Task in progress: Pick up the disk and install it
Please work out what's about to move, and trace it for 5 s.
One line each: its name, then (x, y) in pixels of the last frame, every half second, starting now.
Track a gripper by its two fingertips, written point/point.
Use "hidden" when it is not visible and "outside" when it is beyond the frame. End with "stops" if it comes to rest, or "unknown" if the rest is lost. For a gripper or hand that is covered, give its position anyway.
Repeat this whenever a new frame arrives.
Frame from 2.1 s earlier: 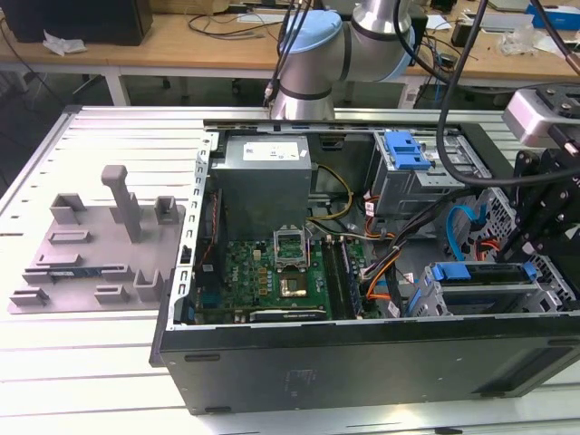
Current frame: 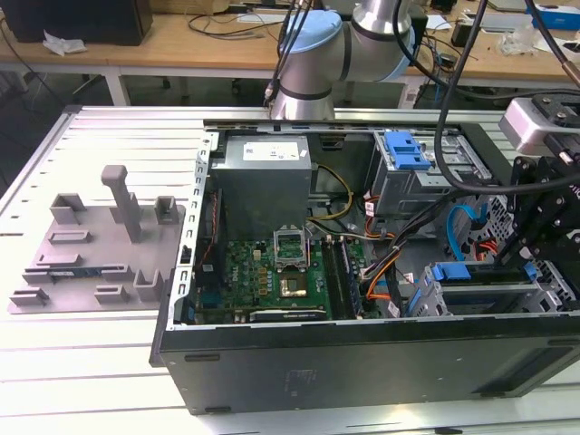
gripper: (512, 250)/(515, 255) (512, 251)/(514, 256) (511, 252)/(514, 257) (510, 253)/(513, 258) (509, 255)/(512, 260) (508, 251)/(514, 262) (514, 239)/(523, 255) (521, 228)/(531, 243) stops

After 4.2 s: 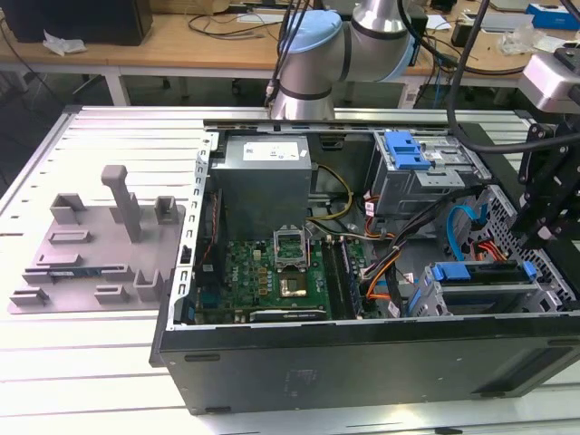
gripper: (522, 223)/(531, 238) (522, 223)/(531, 238) (522, 223)/(531, 238) (521, 222)/(530, 237) (513, 211)/(522, 224) (503, 203)/(512, 215) (498, 203)/(507, 215) (488, 203)/(496, 216) (485, 203)/(494, 216) (484, 205)/(493, 218) (484, 209)/(492, 222)

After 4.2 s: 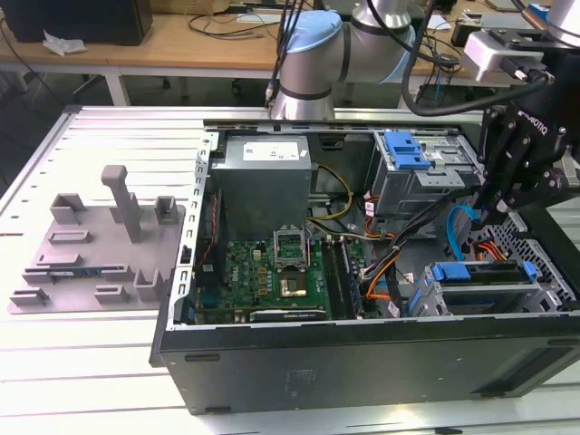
gripper: (485, 203)/(493, 216) (486, 207)/(494, 221) (484, 209)/(492, 222) (483, 208)/(492, 222) (480, 204)/(488, 218) (479, 202)/(486, 216) (478, 203)/(485, 217) (477, 204)/(484, 218) (478, 209)/(480, 213) (481, 214)/(483, 218) (485, 221)/(488, 225)

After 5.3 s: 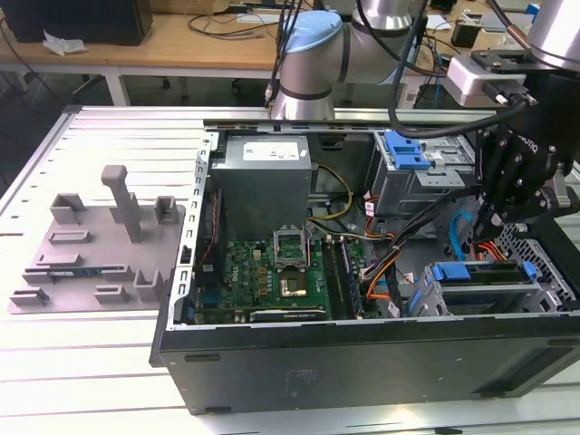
gripper: (487, 224)/(489, 228) (496, 226)/(499, 230) (502, 231)/(505, 235) (502, 234)/(504, 238) (502, 237)/(504, 241) (502, 237)/(504, 241) (502, 238)/(505, 242) (502, 240)/(505, 244) stops

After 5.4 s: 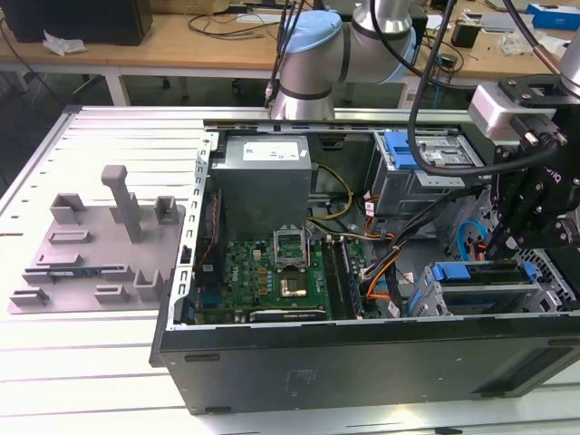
gripper: (500, 243)/(503, 247) (500, 244)/(502, 248) (499, 245)/(502, 249) (499, 245)/(501, 250) (499, 246)/(501, 250) (499, 247)/(501, 251) (498, 249)/(501, 253) (494, 255)/(497, 259) (494, 256)/(496, 260) (494, 255)/(497, 261) (495, 245)/(503, 260)

